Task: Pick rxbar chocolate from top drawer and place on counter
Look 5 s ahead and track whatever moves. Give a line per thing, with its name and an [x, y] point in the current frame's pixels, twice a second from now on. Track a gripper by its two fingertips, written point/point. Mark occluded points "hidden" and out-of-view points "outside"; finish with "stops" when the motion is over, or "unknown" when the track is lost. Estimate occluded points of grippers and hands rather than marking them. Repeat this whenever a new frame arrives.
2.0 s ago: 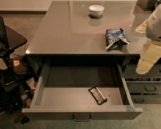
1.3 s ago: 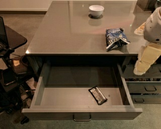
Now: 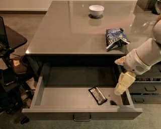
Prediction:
robot gripper with yellow fingers: [117, 93]/[115, 62] [113, 94]/[113, 64] [100, 98]/[106, 69] [93, 94]/[102, 68] [94, 93]/[102, 67] [92, 91]/[103, 69] [92, 91]/[103, 70] [94, 97]/[107, 78] [94, 101]/[108, 83] [94, 104]/[108, 85] [94, 107]/[108, 88]

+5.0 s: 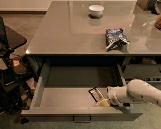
robot gripper with yellow fingers: [94, 107]/[108, 88] [92, 106]/[108, 88] [90, 106]/[107, 87] [86, 105]/[105, 87] [83, 104]/[105, 85] [78, 99]/[100, 83] [80, 96]/[102, 82] [80, 97]/[102, 82] [81, 101]/[103, 85] [84, 97]/[98, 88] [87, 95]/[94, 89]

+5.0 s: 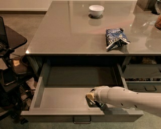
black rxbar chocolate bar: [97, 98] [98, 96] [100, 90] [112, 73] [125, 56] [115, 50] [106, 44] [88, 28] [70, 18] [73, 23] [76, 28]
robot gripper with yellow fingers: [87, 95]/[94, 89] [87, 93]/[95, 87] [89, 86]/[96, 80] [100, 69]/[107, 63] [113, 51]/[120, 46] [103, 45]/[110, 39] [93, 39]/[100, 32] [74, 23]/[81, 15] [56, 12]/[63, 5] [61, 16]/[67, 10] [66, 20]/[72, 16]

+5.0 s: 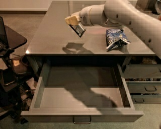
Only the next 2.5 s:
black rxbar chocolate bar: [76, 28] [77, 33] [77, 37] [77, 37] [77, 38] [78, 38]
robot gripper with yellow fingers: [66, 20]/[72, 16] [67, 25]/[72, 21] [67, 30]/[73, 26] [67, 30]/[73, 26] [67, 30]/[74, 26] [66, 30]/[75, 26]

